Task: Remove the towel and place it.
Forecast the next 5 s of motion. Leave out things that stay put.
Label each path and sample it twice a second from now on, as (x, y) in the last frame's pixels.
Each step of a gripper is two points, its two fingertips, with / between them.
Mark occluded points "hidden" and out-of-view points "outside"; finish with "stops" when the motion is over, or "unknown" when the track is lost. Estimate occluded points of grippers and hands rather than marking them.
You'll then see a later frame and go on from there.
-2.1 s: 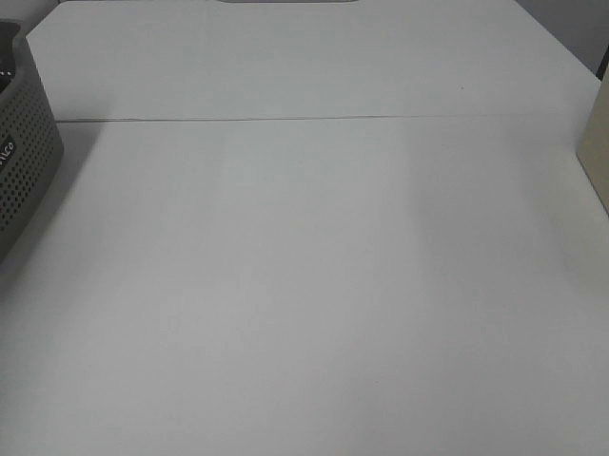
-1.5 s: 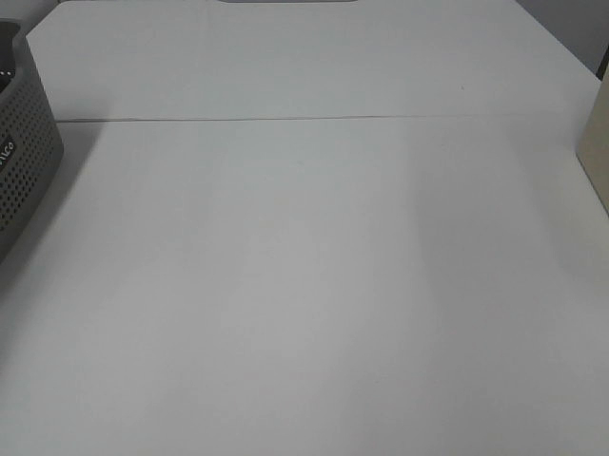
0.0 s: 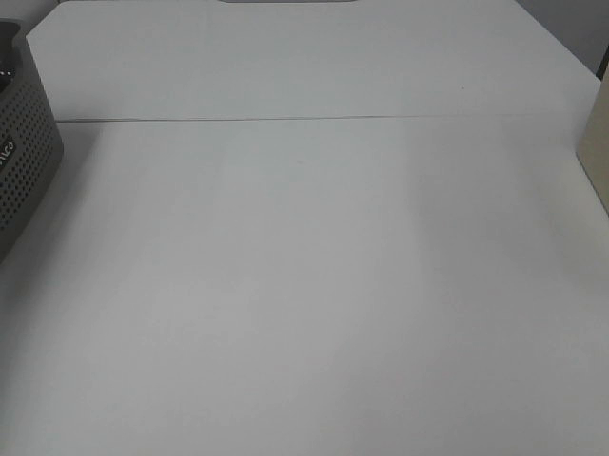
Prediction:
dark navy towel: hidden hidden (107, 71) (129, 81) (159, 95) (184, 103) (193, 101) (191, 107) (195, 107) (205, 89) (246, 68)
right gripper: outside outside outside outside outside (342, 209)/(358, 162) (254, 247)/(270, 198) (256, 213)/(266, 193) (264, 191)/(268, 182) (271, 180)/(272, 171) outside

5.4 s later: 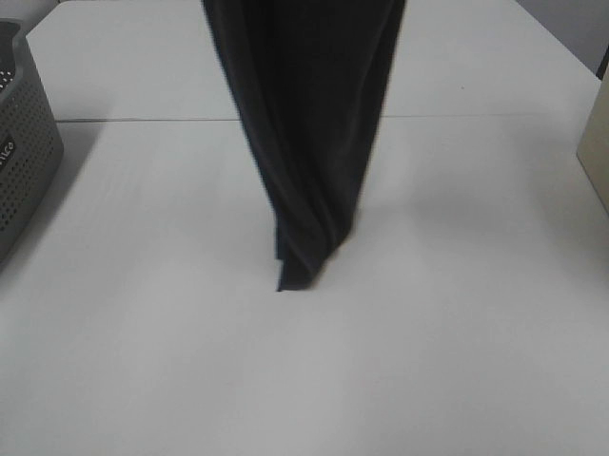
dark navy towel: (306, 106) (314, 103) (292, 91) (294, 75) (301, 71) (303, 72) (302, 70) (326, 74) (310, 71) (297, 75) (293, 93)

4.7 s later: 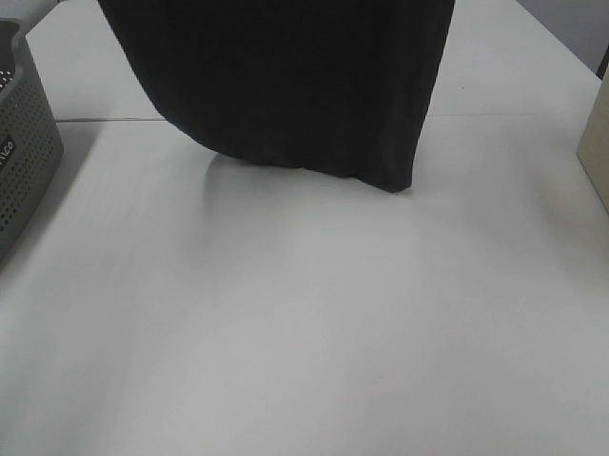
dark navy towel: (291, 81) (295, 103) (314, 168) (316, 288) (305, 334) (311, 334) stops
left gripper: outside (63, 55)/(76, 40) (67, 150)/(82, 131) outside outside outside outside outside outside (153, 210)/(225, 214) (159, 204)/(223, 204)
right gripper: outside (550, 8)/(561, 19) (580, 90)/(588, 108) outside outside outside outside outside outside (449, 191)/(515, 210) (438, 188)/(499, 208)

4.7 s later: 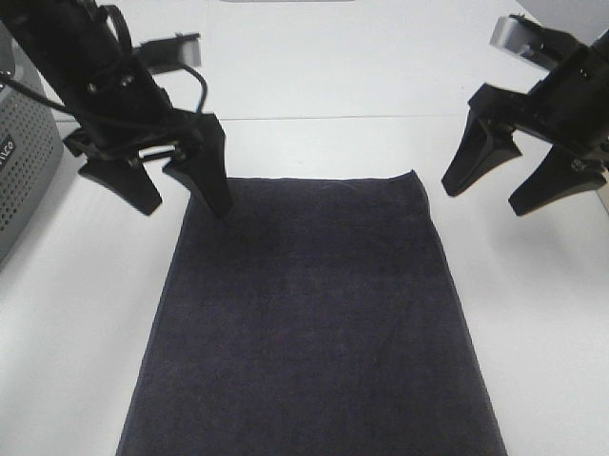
dark navy towel: (311, 334) (311, 334) (311, 334) (311, 334) (311, 334) (311, 334) (311, 334) (311, 323) (311, 310) (310, 297) (304, 290)
left gripper: (153, 210)/(225, 214) (164, 199)/(221, 196) (175, 189)/(218, 178) (183, 190)/(223, 177) (181, 190)/(222, 177) (169, 188)/(214, 177) (214, 192)/(256, 183) (223, 165)/(254, 156) (226, 132)/(245, 124) (228, 99)/(237, 91) (234, 94)/(241, 87)
right gripper: (449, 191)/(515, 210) (428, 185)/(486, 205) (407, 178)/(457, 201) (391, 176)/(437, 199) (392, 175)/(437, 195) (405, 175)/(453, 191) (375, 183)/(411, 194) (379, 157)/(404, 168) (388, 126)/(404, 136) (398, 95)/(404, 105) (392, 86)/(397, 96)

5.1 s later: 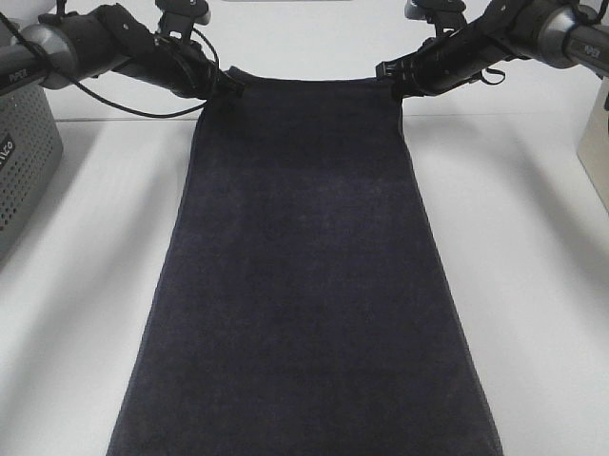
dark navy towel: (304, 289) (302, 292) (301, 296) (300, 302) stops
left gripper: (235, 93)/(242, 86) (235, 103)/(242, 97) (236, 114)/(243, 107) (234, 105)/(240, 97) (230, 99)/(237, 91) (225, 104)/(232, 93) (225, 99)/(231, 86) (237, 112)/(244, 102) (246, 122)/(254, 113) (235, 75)/(242, 65) outside
right gripper: (391, 85)/(396, 95) (388, 92)/(393, 101) (385, 98)/(390, 107) (376, 97)/(383, 106) (373, 99)/(381, 110) (367, 112)/(376, 122) (365, 135)/(394, 138) (364, 142)/(393, 145) (363, 148)/(392, 152) (372, 103)/(408, 108) outside

